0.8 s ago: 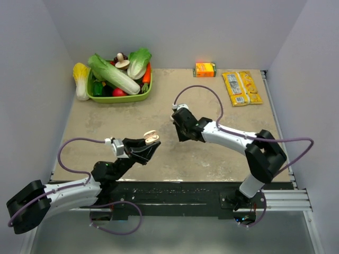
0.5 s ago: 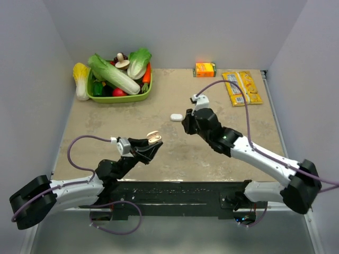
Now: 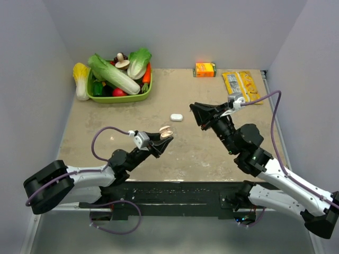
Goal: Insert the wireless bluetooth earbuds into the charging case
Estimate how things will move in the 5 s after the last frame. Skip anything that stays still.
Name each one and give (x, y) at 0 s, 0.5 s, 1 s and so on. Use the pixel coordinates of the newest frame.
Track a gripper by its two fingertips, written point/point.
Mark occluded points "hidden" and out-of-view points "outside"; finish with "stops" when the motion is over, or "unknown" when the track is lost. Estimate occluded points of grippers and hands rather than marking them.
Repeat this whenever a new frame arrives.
beige charging case: (166, 132) (183, 123) (188, 120) (190, 115) stops
robot's left gripper: (169, 133)/(173, 136) (187, 124)/(190, 128) (194, 119)/(197, 124) (195, 115)/(198, 120) (195, 113)/(198, 117) (196, 114)/(198, 119) stops
robot's right gripper: (191, 104)/(194, 103) (191, 108)/(194, 106) (190, 109)/(193, 108) (192, 110)/(194, 108) (190, 109)/(192, 107) (187, 109)/(189, 108) (188, 110)/(191, 108) (189, 109)/(191, 108) (188, 110)/(190, 108) (187, 112)/(190, 110) (187, 112)/(194, 108)

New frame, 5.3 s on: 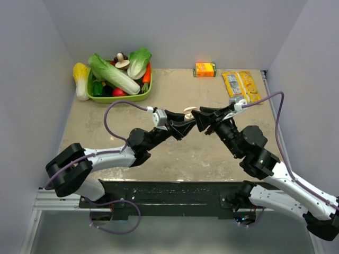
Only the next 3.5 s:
beige charging case: (190, 114) (183, 127) (178, 138) (178, 137) (172, 124) hidden hidden (169, 129)
small beige earbud: (190, 116) (185, 129) (182, 140) hidden hidden hidden hidden hidden
robot's left gripper: (196, 115)/(198, 119) (187, 132)/(189, 137) (183, 137)/(185, 143) (183, 135)/(185, 141) (178, 119)/(181, 123) (167, 131)/(171, 131) (169, 131)/(175, 131) (148, 136)/(159, 134)
robot's right gripper: (192, 110)/(200, 107) (196, 101)/(202, 99) (180, 117)/(185, 114) (178, 123)/(183, 119) (193, 123)/(200, 121) (191, 136)/(198, 134) stops

